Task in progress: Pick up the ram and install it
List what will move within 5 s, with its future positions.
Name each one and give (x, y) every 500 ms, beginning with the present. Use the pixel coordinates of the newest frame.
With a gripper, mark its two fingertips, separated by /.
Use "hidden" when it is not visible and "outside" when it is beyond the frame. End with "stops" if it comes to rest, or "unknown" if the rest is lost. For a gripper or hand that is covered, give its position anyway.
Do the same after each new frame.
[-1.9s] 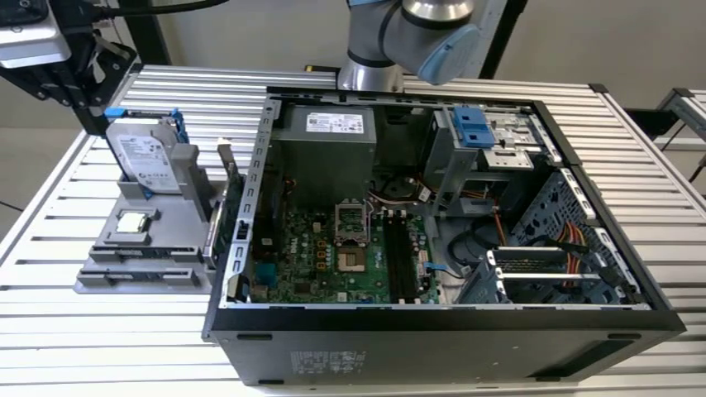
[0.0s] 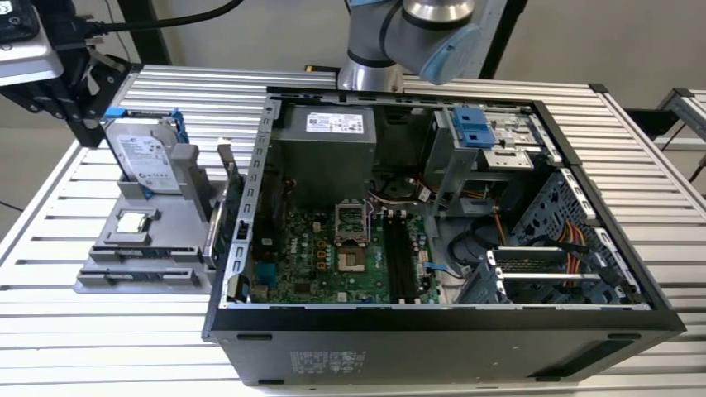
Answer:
gripper: (95, 142)/(95, 142) (94, 146)/(94, 146) (93, 149)/(93, 149) (91, 152)/(91, 152) (88, 156)/(88, 156) (88, 158)/(88, 158) (89, 160)/(89, 160) (88, 163)/(88, 163) (86, 167)/(86, 167) (84, 171)/(84, 171) (83, 174)/(83, 174)

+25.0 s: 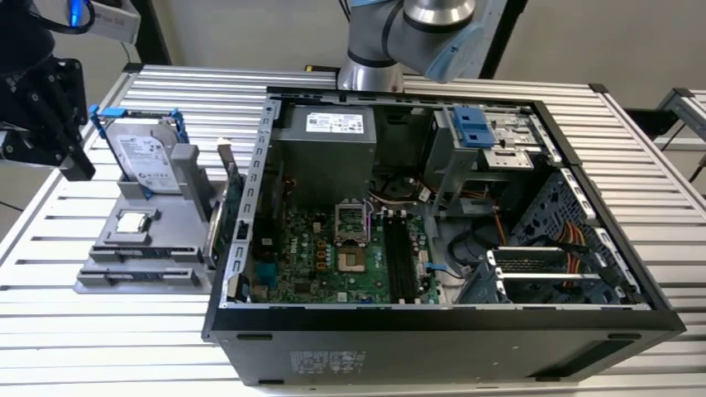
gripper: (84, 176)/(84, 176) (84, 176)/(84, 176) (94, 137)/(58, 202) (94, 137)/(58, 202) (94, 138)/(59, 203) (95, 140)/(61, 205) (97, 142)/(62, 207) (98, 145)/(64, 210) (97, 147)/(63, 211) stops

